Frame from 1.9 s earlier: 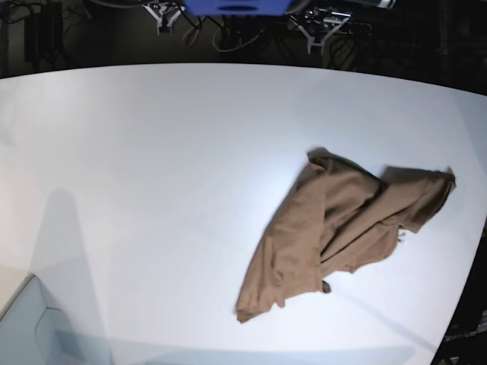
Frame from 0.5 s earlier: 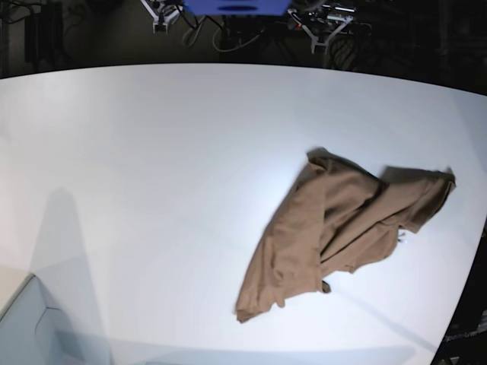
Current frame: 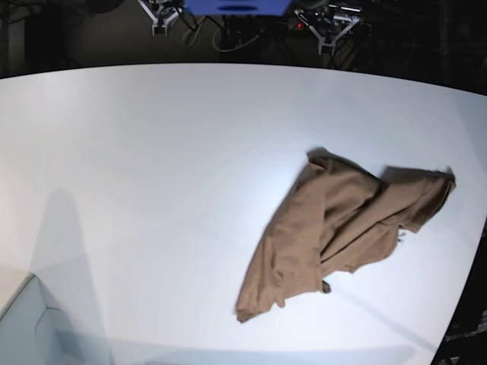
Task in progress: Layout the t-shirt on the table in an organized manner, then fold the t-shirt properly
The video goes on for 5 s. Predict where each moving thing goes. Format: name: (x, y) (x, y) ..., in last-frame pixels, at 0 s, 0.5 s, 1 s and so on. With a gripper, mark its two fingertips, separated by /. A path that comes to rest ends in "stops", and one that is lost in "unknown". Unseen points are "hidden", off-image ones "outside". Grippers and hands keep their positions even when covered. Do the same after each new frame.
brown t-shirt: (335, 225) (335, 225) (335, 225) (335, 225) (335, 225) (335, 225) (335, 225) (335, 225) (335, 226) (345, 213) (355, 194)
robot's left gripper: (318, 21)/(318, 21) (328, 2)/(328, 2) (353, 25)/(353, 25) (401, 84)/(401, 84) (460, 141)/(445, 148) (474, 192)/(457, 208) (455, 188)/(433, 203) (458, 193)/(436, 208) (436, 199)/(435, 200) (463, 199)/(461, 200) (443, 131)/(441, 132)
robot's right gripper: (176, 4)/(175, 4) outside (136, 4)/(135, 4) (86, 84)/(85, 84) (123, 138)/(106, 137) (157, 132)/(138, 132) (157, 133)/(138, 132) (159, 129)/(140, 128) (158, 128)/(140, 128) (171, 163)/(151, 163) (268, 161)/(250, 168)

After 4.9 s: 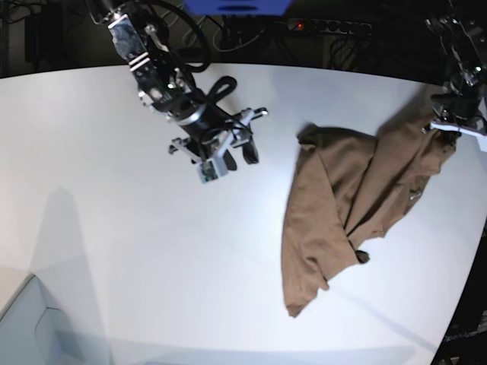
brown t-shirt: (355, 196) (358, 183) (358, 183) (358, 183) (347, 180) (309, 181) (297, 192) (285, 202) (303, 228) (289, 203) (277, 201)
robot's left gripper: (449, 139)/(447, 140) (431, 103)/(430, 104) (433, 102)/(431, 103) (432, 104)/(431, 105) (432, 105)/(431, 106) (428, 124)/(427, 126) (427, 138)/(426, 140) (443, 216)/(441, 218) (485, 249)/(483, 250) (402, 221)/(391, 229) (388, 182)/(373, 193)
robot's right gripper: (255, 157)/(237, 163) (309, 183)/(287, 192) (321, 194)/(297, 203) (338, 163)/(315, 174) (293, 191)/(290, 191) (228, 203)/(225, 203) (176, 182)/(173, 181) (175, 227)/(173, 226) (211, 272)/(208, 272) (183, 247)/(168, 240) (178, 200)/(157, 190)

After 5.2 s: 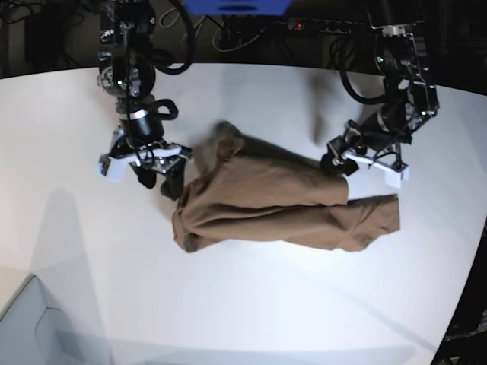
brown t-shirt: (277, 201) (284, 202) (299, 205) (311, 208) (317, 212) (347, 192) (366, 177) stops
robot's left gripper: (351, 156)/(328, 170) (341, 173)/(316, 187) (334, 199)/(333, 200) (365, 266)/(365, 266) (391, 256)/(391, 256) (472, 199)/(471, 199) (466, 164)/(466, 165) (464, 153)/(464, 154) (463, 148)/(463, 148) (462, 152)/(462, 153) (462, 152)/(462, 152)
robot's right gripper: (177, 194)/(156, 185) (176, 184)/(155, 175) (173, 180)/(152, 171) (175, 178)/(154, 169) (165, 174)/(144, 166) (187, 184)/(165, 177) (264, 182)/(239, 182) (297, 227)/(268, 230) (300, 226)/(267, 228) (303, 210)/(270, 217) (281, 203)/(270, 205)

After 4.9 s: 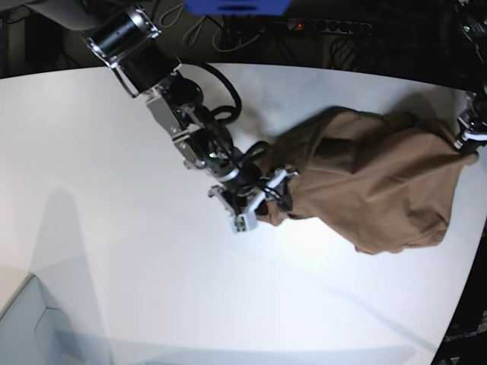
brown t-shirt: (366, 176) (367, 186) (284, 228) (262, 201) (247, 185) (242, 187) (241, 188) (242, 186) (232, 181) (220, 189) (218, 194)
robot's left gripper: (462, 152)/(462, 152) (477, 184)/(476, 185) (472, 238)/(472, 238) (388, 148)/(388, 149) (387, 140)/(386, 141) (401, 206)/(391, 220) (364, 234)/(344, 244) (359, 217)/(357, 218) (367, 158)/(366, 158) (309, 222)/(308, 222) (303, 219)/(301, 219)
robot's right gripper: (288, 207)/(267, 210) (255, 220)/(253, 220) (155, 238)/(153, 237) (154, 177)/(152, 176) (116, 181)/(114, 179) (127, 186)/(112, 175) (199, 171)/(179, 161) (223, 147)/(211, 144) (160, 185)/(150, 181) (159, 196)/(147, 193) (211, 144)/(199, 143)

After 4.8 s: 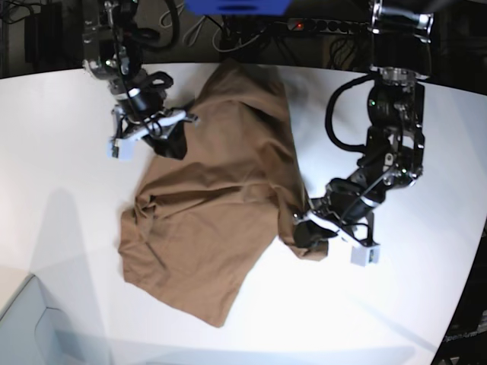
brown t-shirt: (218, 195) (218, 193) (218, 193) (218, 193) (239, 195) (248, 198) (240, 199) (241, 198) (257, 196) (270, 195) (282, 194)
robot's left gripper: (299, 241)/(298, 241) (336, 194)/(321, 197) (289, 271)/(275, 275) (241, 238)/(225, 233) (295, 238)/(279, 234) (334, 189)/(317, 187) (371, 201)/(354, 203) (363, 228)/(348, 230) (411, 191)/(396, 193) (408, 173)/(392, 175) (450, 158)/(421, 168)
robot's right gripper: (182, 156)/(170, 154) (240, 129)/(229, 129) (255, 121)/(244, 121) (253, 118)/(241, 119) (209, 125)/(198, 125) (149, 187)/(139, 184) (168, 171)/(157, 168) (213, 118)/(201, 115) (209, 134)/(199, 132) (184, 183)/(173, 182) (182, 126)/(158, 121)

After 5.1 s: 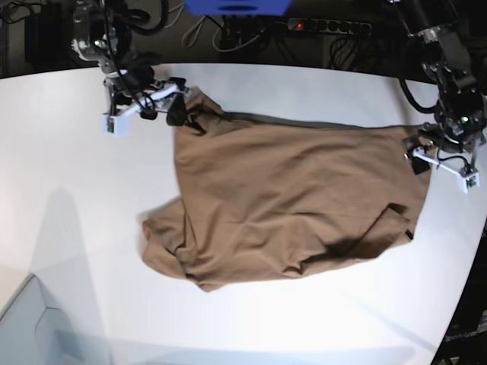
brown t-shirt: (282, 194) (282, 194) (285, 193) (291, 192) (292, 192) (292, 198) (289, 217) (276, 258) (224, 328) (228, 313) (244, 252)
robot's left gripper: (451, 151)/(417, 164) (448, 125)/(417, 136) (436, 132)/(423, 136) (434, 135)/(426, 138) (430, 136)/(429, 136) (451, 161)/(450, 161) (474, 216)/(473, 217) (440, 317)/(439, 317) outside (398, 353)/(397, 354) (401, 208)/(400, 208)
robot's right gripper: (181, 120)/(158, 115) (173, 112)/(150, 107) (174, 109)/(150, 104) (212, 95)/(188, 93) (228, 103)/(205, 101) (211, 110)/(208, 110) (169, 158)/(166, 159) (134, 229)/(131, 229) outside (87, 285)/(84, 285) (129, 180)/(126, 182)

